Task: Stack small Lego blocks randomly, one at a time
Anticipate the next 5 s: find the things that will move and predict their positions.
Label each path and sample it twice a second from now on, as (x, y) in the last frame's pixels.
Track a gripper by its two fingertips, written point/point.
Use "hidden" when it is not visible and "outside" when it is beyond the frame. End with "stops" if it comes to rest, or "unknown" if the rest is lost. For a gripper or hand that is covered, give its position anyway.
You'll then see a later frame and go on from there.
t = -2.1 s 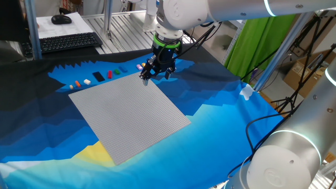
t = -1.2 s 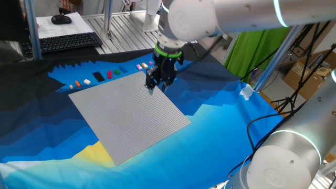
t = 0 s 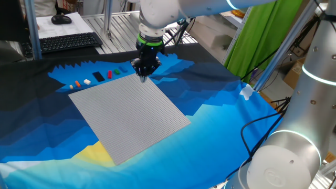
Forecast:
gripper: (143, 80)/(143, 80) (140, 71)/(140, 71) (140, 68)/(140, 68) (140, 68)/(140, 68) (140, 68)/(140, 68) (140, 68)/(140, 68) (139, 66)/(139, 66) (129, 59)/(136, 58) (126, 56)/(131, 54) (126, 57)/(133, 55) (125, 60)/(132, 58)

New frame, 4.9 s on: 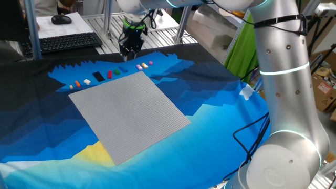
gripper: (125, 59)/(132, 57) (125, 62)/(132, 60) (126, 62)/(132, 60) (127, 61)/(130, 60) (123, 62)/(126, 61) (123, 65)/(127, 64) (122, 67)/(125, 66) (122, 68)/(125, 67) (122, 68)/(125, 67) (122, 68)/(125, 67) (124, 64)/(126, 64)

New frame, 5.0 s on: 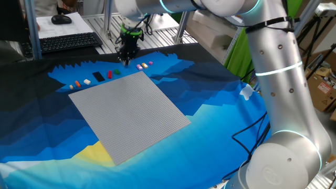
long blue Lego brick: (124, 65) (131, 75) (130, 78) (129, 81) stops
gripper: (125, 65)/(127, 64) (130, 74)/(132, 74) (129, 77)/(131, 76) (129, 80)/(131, 79) stops

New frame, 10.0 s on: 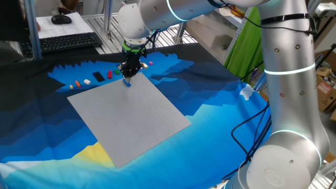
gripper: (128, 80)/(128, 80) (127, 82)/(127, 82) (127, 82)/(127, 82) (127, 83)/(127, 83) (128, 80)/(128, 80) (128, 80)/(128, 80) (129, 79)/(129, 79) (129, 82)/(129, 82) (127, 80)/(127, 80) (122, 73)/(124, 73) (118, 70)/(122, 69)

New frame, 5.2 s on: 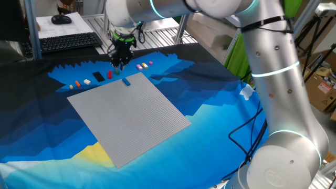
green Lego brick: (117, 72) (117, 72) (118, 72) (118, 71) (123, 75) (130, 81) (130, 83) (131, 85) stops
gripper: (117, 70)/(121, 69) (116, 71)/(120, 70) (116, 72)/(119, 71) (117, 71)/(119, 71) (124, 73)/(126, 72) (129, 80)/(131, 79) (130, 83)/(132, 82) (130, 84)/(132, 84) (130, 85)/(132, 84) stops

